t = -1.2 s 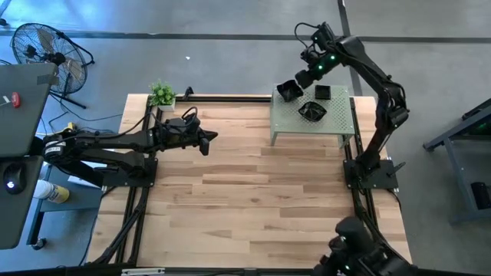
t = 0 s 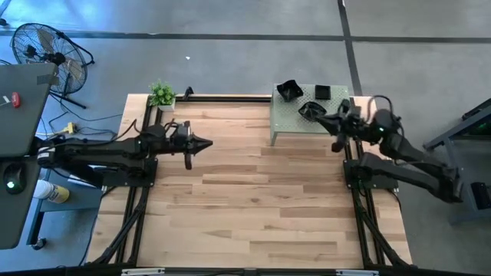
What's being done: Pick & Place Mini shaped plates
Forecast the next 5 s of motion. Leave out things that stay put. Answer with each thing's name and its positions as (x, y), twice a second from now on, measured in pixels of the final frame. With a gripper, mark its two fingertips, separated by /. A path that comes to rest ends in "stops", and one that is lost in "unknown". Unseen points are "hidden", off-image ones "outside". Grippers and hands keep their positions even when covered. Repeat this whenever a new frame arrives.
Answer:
robot's left gripper: (213, 143)/(213, 143) (206, 140)/(206, 140) (206, 137)/(206, 137) (206, 144)/(206, 144) (202, 144)/(202, 144) (200, 144)/(200, 144) (197, 152)/(197, 152) (194, 157)/(194, 157) stops
robot's right gripper: (314, 117)/(314, 117) (318, 124)/(318, 124) (316, 144)/(316, 144) (316, 122)/(317, 121) (316, 127)/(316, 127) (317, 128)/(317, 127) (312, 137)/(312, 136) (313, 133)/(314, 132) (317, 127)/(317, 127) stops

